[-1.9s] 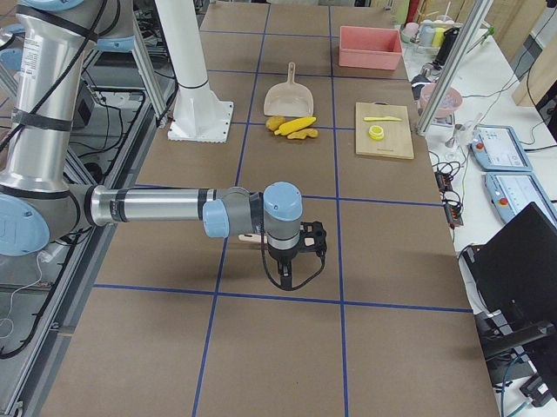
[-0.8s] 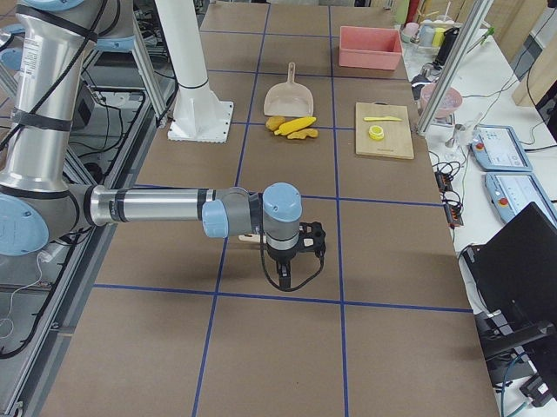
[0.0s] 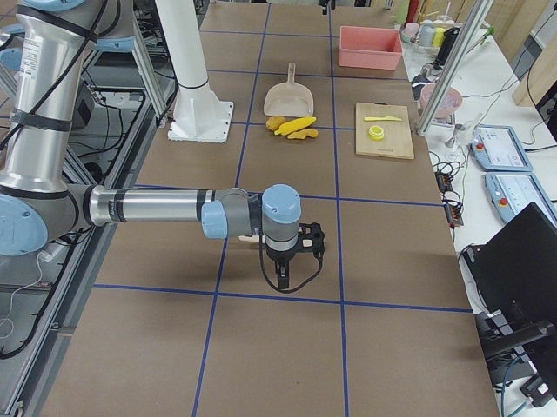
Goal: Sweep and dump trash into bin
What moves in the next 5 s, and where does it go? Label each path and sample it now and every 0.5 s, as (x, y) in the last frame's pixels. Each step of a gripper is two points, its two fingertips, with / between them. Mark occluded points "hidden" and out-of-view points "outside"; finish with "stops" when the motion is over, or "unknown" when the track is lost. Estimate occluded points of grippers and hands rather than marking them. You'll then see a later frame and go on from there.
beige hand brush with black bristles: (287, 242) (287, 242) (287, 242) (287, 242) (287, 242) (287, 242) (287, 242) (287, 242) (287, 242) (288, 242) (289, 217)
robot's left gripper: (332, 12)/(324, 18) (335, 30)/(322, 34) (328, 41)/(312, 43) (321, 46)/(304, 47) (309, 62)/(291, 63) (304, 63)/(286, 65) (303, 70)/(285, 70) (306, 75)/(288, 76) (305, 77)/(287, 77) (303, 79)/(285, 79) (302, 81)/(285, 81)
robot's right gripper: (280, 255)/(283, 284) (281, 255)/(284, 284) (283, 257)/(287, 285) (292, 244)/(292, 272) (294, 220)/(292, 246) (280, 221)/(276, 245) (271, 236)/(267, 260) (270, 228)/(266, 252) (259, 228)/(255, 250) (253, 236)/(251, 246) (252, 203)/(252, 210)

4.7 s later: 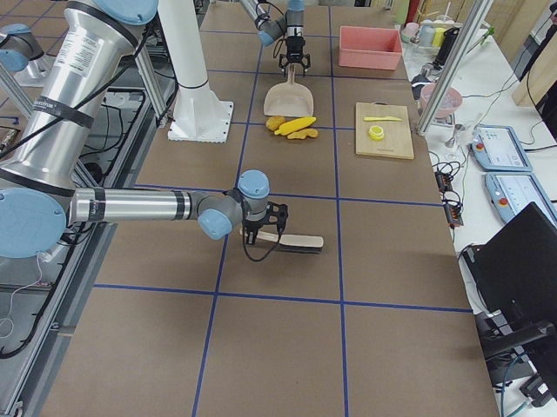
beige hand brush with black bristles: (289, 242) (289, 205) (288, 168) (288, 132) (288, 128) (288, 124) (288, 119) (287, 112) (287, 120) (286, 128) (281, 124)
yellow toy corn cob: (296, 125) (296, 125) (296, 125) (296, 125) (294, 123) (291, 120) (289, 118) (287, 116) (288, 116) (289, 116) (286, 112)
brown toy potato: (275, 123) (275, 123) (275, 123) (275, 123) (273, 122) (272, 121) (269, 119) (265, 116) stops
tan toy ginger root: (303, 134) (303, 134) (303, 134) (303, 134) (301, 130) (299, 127) (298, 124) (300, 124) (301, 122) (302, 120) (299, 116)
robot's right gripper: (254, 233)/(253, 240) (249, 185)/(249, 192) (249, 142)/(249, 147) (257, 131)/(258, 135) (262, 134)/(263, 138) (263, 128)/(263, 133) (259, 117)/(260, 121) (259, 109)/(260, 113) (262, 117)/(263, 121) (261, 133)/(262, 137) (251, 125)/(252, 129)

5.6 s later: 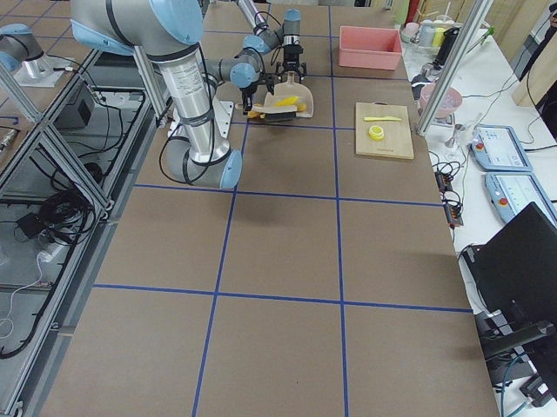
beige hand brush with black bristles: (272, 112) (278, 115) (272, 112) (266, 109) (259, 104) (252, 98) (248, 99) (248, 103) (252, 105) (258, 108) (263, 108)
yellow toy corn cob: (280, 106) (278, 104) (278, 104) (278, 104) (278, 104) (278, 104) (278, 105) (286, 105) (296, 103) (294, 98) (293, 96)
tan toy ginger root: (294, 109) (293, 110) (293, 110) (293, 110) (293, 110) (293, 110) (294, 111) (302, 114) (313, 117) stops
robot's left gripper: (299, 87)/(282, 87) (299, 87)/(282, 87) (299, 87)/(282, 87) (299, 87)/(282, 87) (299, 87)/(282, 87) (299, 87)/(282, 87) (297, 88)/(282, 87) (293, 89)/(287, 89) (291, 87)/(285, 87) (288, 83)/(282, 83) (286, 79)/(280, 79)
robot's right gripper: (244, 111)/(245, 115) (249, 114)/(251, 118) (254, 122)/(255, 126) (238, 108)/(238, 112) (226, 102)/(227, 106) (226, 104)/(230, 108) (232, 111)/(238, 113) (238, 118)/(244, 120) (242, 120)/(248, 122) (248, 126)/(254, 127) (258, 129)/(264, 131)

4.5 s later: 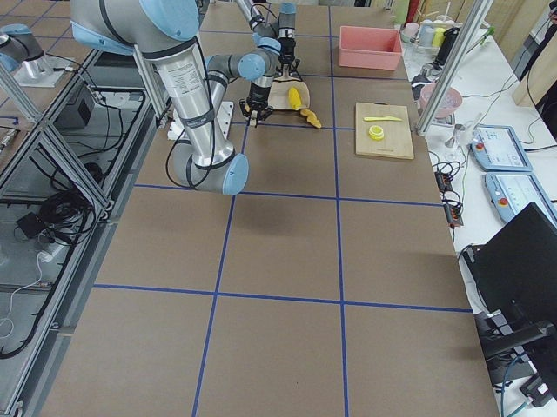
beige hand brush with black bristles: (259, 108) (263, 108) (267, 109) (269, 109) (261, 108) (253, 107) (255, 107) (267, 108) (280, 109) (287, 110) (283, 115)
brown toy potato: (259, 112) (260, 113) (260, 113) (260, 114) (260, 114) (260, 114) (265, 114) (274, 115) (281, 115) stops
robot's left gripper: (288, 83)/(282, 83) (286, 79)/(280, 79) (284, 76)/(279, 75) (288, 75)/(277, 74) (291, 73)/(275, 72) (291, 73)/(275, 72) (292, 74)/(276, 73) (293, 74)/(276, 74) (293, 75)/(277, 74) (298, 75)/(282, 75) (300, 75)/(285, 76)
robot's right gripper: (248, 126)/(254, 127) (259, 129)/(265, 131) (270, 131)/(276, 132) (259, 130)/(265, 132) (242, 122)/(248, 125) (234, 122)/(241, 124) (243, 125)/(248, 127) (255, 126)/(261, 129) (268, 124)/(274, 126) (279, 123)/(285, 125) (261, 126)/(266, 130)

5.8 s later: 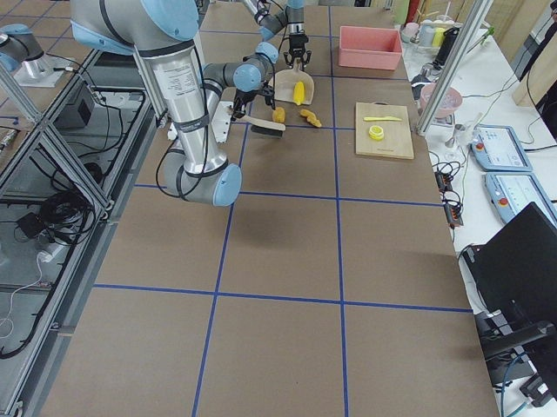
beige hand brush with black bristles: (262, 126) (259, 120) (257, 114) (254, 110) (252, 107) (256, 106) (261, 106) (266, 105) (267, 103) stops
beige dustpan: (292, 84) (295, 85) (299, 86) stops
yellow toy corn cob: (298, 92) (305, 93) (311, 93) (314, 94) (315, 95) (315, 95) (316, 96) (316, 97) (315, 97) (314, 95) (314, 92)
robot's right gripper: (232, 116)/(232, 120) (234, 107)/(234, 111) (227, 101)/(227, 105) (226, 98)/(225, 102) (224, 92)/(223, 97) (225, 93)/(223, 98) (233, 94)/(231, 98) (238, 89)/(236, 93) (239, 85)/(237, 89) (240, 83)/(238, 87) (241, 80)/(239, 84)

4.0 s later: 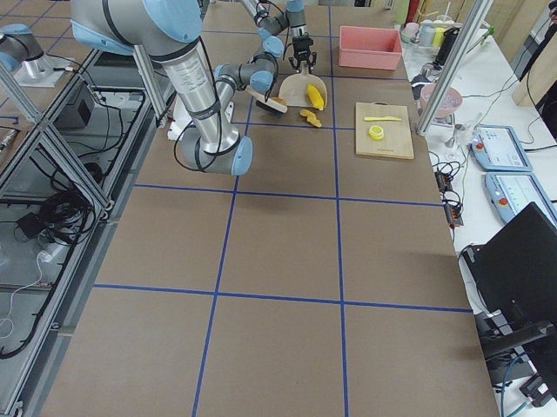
beige dustpan: (303, 89) (302, 88) (300, 87) (299, 86) (295, 85) (292, 85) stops
yellow toy corn cob: (315, 97) (314, 95) (314, 92) (312, 90) (309, 90) (306, 90) stops
robot's left gripper: (310, 77)/(300, 79) (303, 74)/(295, 76) (299, 73)/(293, 75) (297, 73)/(292, 74) (296, 72)/(290, 73) (292, 73)/(286, 74) stops

